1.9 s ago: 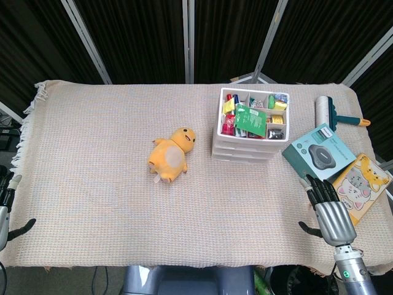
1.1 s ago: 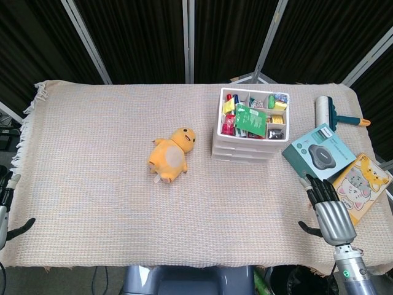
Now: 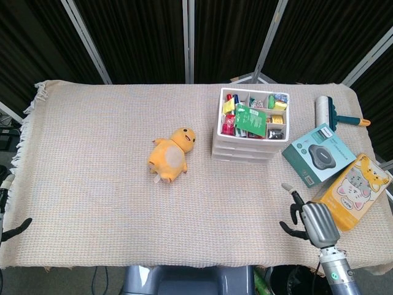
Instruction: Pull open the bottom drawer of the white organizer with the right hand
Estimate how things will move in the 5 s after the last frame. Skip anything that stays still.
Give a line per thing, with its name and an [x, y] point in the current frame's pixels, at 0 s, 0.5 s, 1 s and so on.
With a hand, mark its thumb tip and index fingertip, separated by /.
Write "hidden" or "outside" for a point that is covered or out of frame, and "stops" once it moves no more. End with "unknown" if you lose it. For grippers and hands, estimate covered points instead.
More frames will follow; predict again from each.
left robot hand: [31, 219]/[13, 175] [26, 216]/[5, 173] [22, 214]/[1, 171] [21, 214]/[0, 171] [20, 214]/[0, 171] [20, 214]/[0, 171] [22, 214]/[0, 171] [23, 214]/[1, 171] stops
right robot hand: [281, 222]/[282, 184] [247, 218]/[250, 184] [228, 208]/[234, 185] [225, 191]/[228, 175] [231, 179]/[234, 168] [236, 171]/[239, 163] [239, 167]/[242, 161] [239, 164]/[242, 160] [239, 164]/[241, 161] stops

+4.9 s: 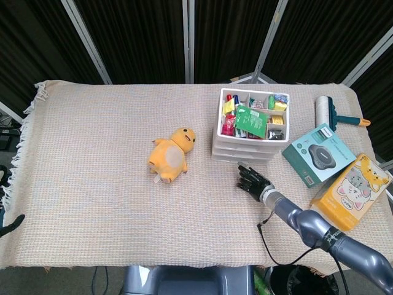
clear plastic drawer: [242, 146] [242, 145] [242, 148] [241, 151] [240, 153] [240, 153] [240, 153] [240, 153] [240, 153] [240, 156] [240, 166]
left robot hand: [24, 216]/[2, 171] [25, 215]/[4, 171] [25, 215]/[5, 172] [26, 216]/[6, 172] [26, 217]/[7, 173] [26, 218]/[6, 174] [26, 218]/[6, 175] [28, 218]/[8, 175] [29, 218]/[10, 174] stops
right robot hand: [239, 167]/[238, 163] [242, 162]/[240, 160] [242, 164]/[240, 162] [241, 169]/[238, 166] [238, 175]/[235, 171] [237, 187]/[235, 180] [252, 192]/[253, 174] [258, 191]/[262, 167] [255, 189]/[261, 166] [252, 189]/[258, 169] [255, 193]/[258, 178]

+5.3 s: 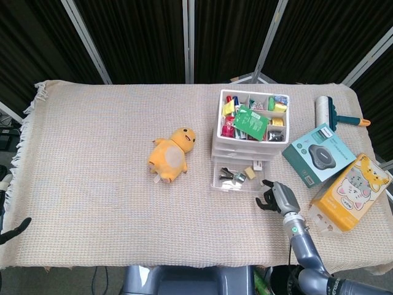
left robot hand: [30, 219]/[12, 175] [31, 219]/[12, 176] [31, 219]/[12, 176] [29, 218]/[10, 175] [27, 218]/[6, 174] stops
right robot hand: [257, 199]/[259, 186] [259, 203]/[262, 190] [262, 205]/[265, 191] [255, 211]/[257, 183] [254, 203]/[256, 177] [251, 190]/[256, 171] [248, 189]/[253, 173] [244, 190]/[247, 176] stops

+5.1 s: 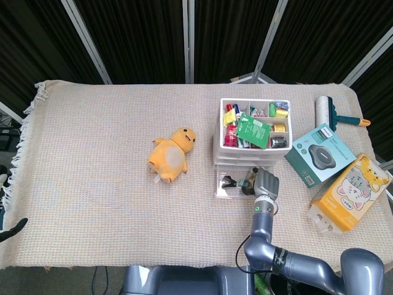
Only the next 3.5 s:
small green binder clip: [244, 184] [244, 183] [247, 183] [251, 181] [268, 174] [305, 168] [318, 168] [320, 168]
right robot hand: [243, 187]/[246, 178] [244, 187]/[247, 178] [247, 187]/[249, 178] [250, 185]/[253, 176] [267, 178]/[272, 170] [303, 173]/[308, 165] [316, 173]/[322, 162] [315, 171]/[326, 151]

